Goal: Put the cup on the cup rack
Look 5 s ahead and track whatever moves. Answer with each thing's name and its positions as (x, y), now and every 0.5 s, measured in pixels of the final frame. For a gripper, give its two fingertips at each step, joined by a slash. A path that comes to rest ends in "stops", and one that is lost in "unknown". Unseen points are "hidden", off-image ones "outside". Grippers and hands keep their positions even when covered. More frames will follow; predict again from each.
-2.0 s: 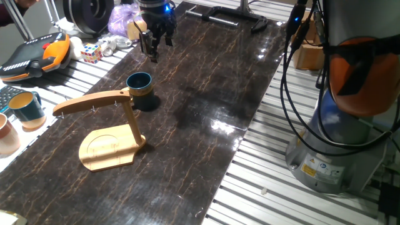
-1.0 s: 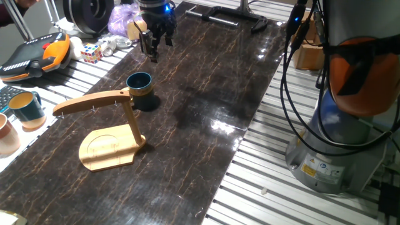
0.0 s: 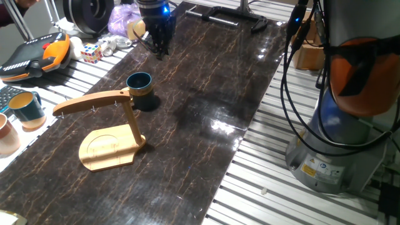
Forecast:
gripper: (162, 58)/(164, 56) (163, 57)/(163, 57) (162, 57)/(162, 57) (162, 56)/(162, 56) (158, 56)/(158, 56) (152, 57)/(152, 57) stops

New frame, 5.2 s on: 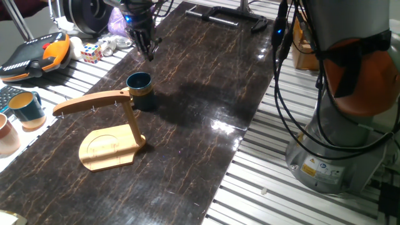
gripper: (148, 59)/(148, 59) (141, 61)/(141, 61) (132, 63)/(132, 63) (133, 66)/(133, 66) (134, 67)/(134, 67) (135, 67)/(135, 67) (133, 66)/(135, 70) (134, 68)/(137, 73) (135, 72)/(138, 76) (132, 68)/(137, 75) (132, 70)/(137, 78)

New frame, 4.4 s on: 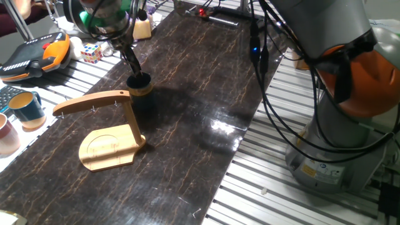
blue mug with yellow band: (141, 91) (141, 91) (141, 91) (141, 91) (141, 91) (141, 91) (142, 91) (144, 91) (144, 88) (140, 84) (132, 80)
gripper: (133, 69)/(137, 75) (132, 69)/(137, 78) (134, 72)/(138, 79) (137, 73)/(140, 79) (138, 74)/(140, 79) (138, 76)/(140, 81) (139, 79)/(139, 80) (139, 77)/(139, 77) (138, 76)/(138, 76) (136, 70)/(137, 70) (128, 65)/(128, 66)

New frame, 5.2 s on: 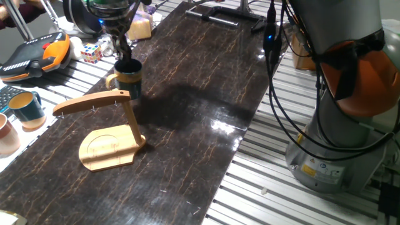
blue mug with yellow band: (128, 79) (119, 81) (115, 84) (111, 86) (109, 88) (107, 91) (107, 91) (107, 91) (108, 91) (107, 92) (104, 92)
gripper: (124, 65)/(124, 66) (116, 67)/(116, 67) (111, 68)/(112, 69) (107, 71)/(108, 71) (105, 72)/(105, 73) (104, 76)/(104, 76) (104, 76)/(104, 77) (105, 76)/(105, 77) (105, 76)/(105, 77) (102, 78)/(103, 79) (100, 78)/(100, 78)

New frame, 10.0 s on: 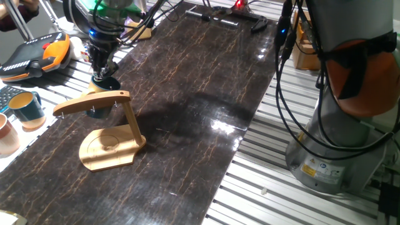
blue mug with yellow band: (102, 97) (101, 97) (101, 97) (98, 101) (97, 105) (98, 110) (96, 117) stops
gripper: (97, 81)/(97, 81) (97, 81)/(98, 82) (97, 81)/(98, 82) (97, 81)/(99, 83) (96, 78)/(101, 85) (99, 72)/(105, 78) (104, 66)/(110, 70) (111, 62)/(111, 62) (122, 61)/(122, 61) (132, 66)/(132, 66) (140, 69)/(140, 69)

